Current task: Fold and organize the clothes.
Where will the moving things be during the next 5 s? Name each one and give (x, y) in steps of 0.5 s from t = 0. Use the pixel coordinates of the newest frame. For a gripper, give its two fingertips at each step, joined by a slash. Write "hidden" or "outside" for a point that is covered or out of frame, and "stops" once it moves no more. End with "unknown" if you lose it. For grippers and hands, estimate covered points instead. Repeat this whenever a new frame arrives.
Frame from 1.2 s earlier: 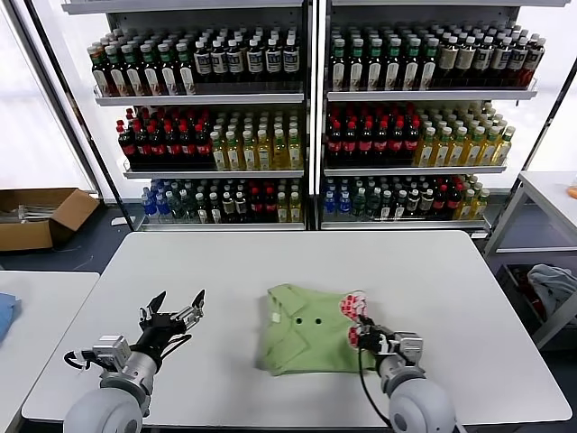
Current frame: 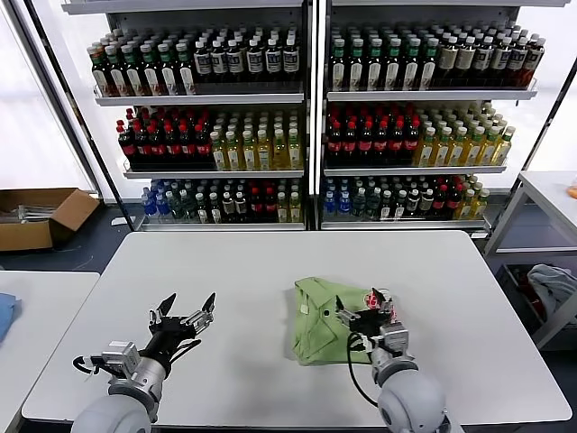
robot's left gripper: (177, 296)/(214, 295) (175, 302)/(212, 301) (176, 305)/(212, 304) (181, 308)/(217, 308) (183, 312)/(219, 311) (185, 313)/(221, 313) (190, 314)/(226, 313) (190, 318)/(226, 318) (191, 320)/(227, 320) (189, 311)/(227, 310) (177, 294)/(217, 293)
robot's right gripper: (370, 291)/(335, 297) (354, 293)/(321, 297) (351, 296)/(319, 300) (366, 291)/(332, 293) (373, 313)/(339, 312) (377, 310)/(342, 307) (388, 313)/(352, 309) (389, 327)/(355, 320) (390, 336)/(357, 328) (423, 302)/(385, 297) (473, 289)/(430, 288)

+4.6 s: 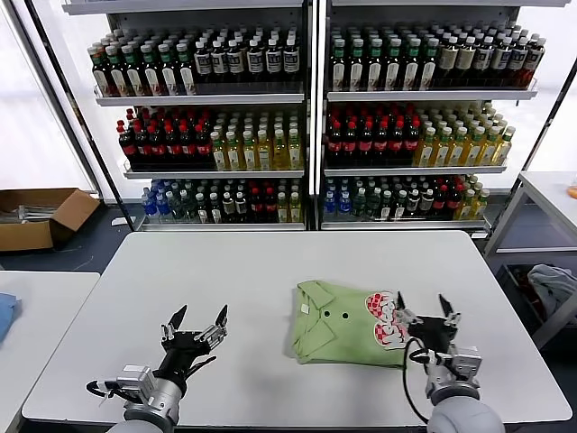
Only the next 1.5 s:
robot's left gripper: (188, 307)/(226, 307) (174, 292)/(214, 291) (169, 291)/(209, 289) (167, 291)/(207, 289)
robot's right gripper: (438, 297)/(399, 293) (475, 289)/(431, 288) (480, 291)/(436, 289) (482, 291)/(438, 289)

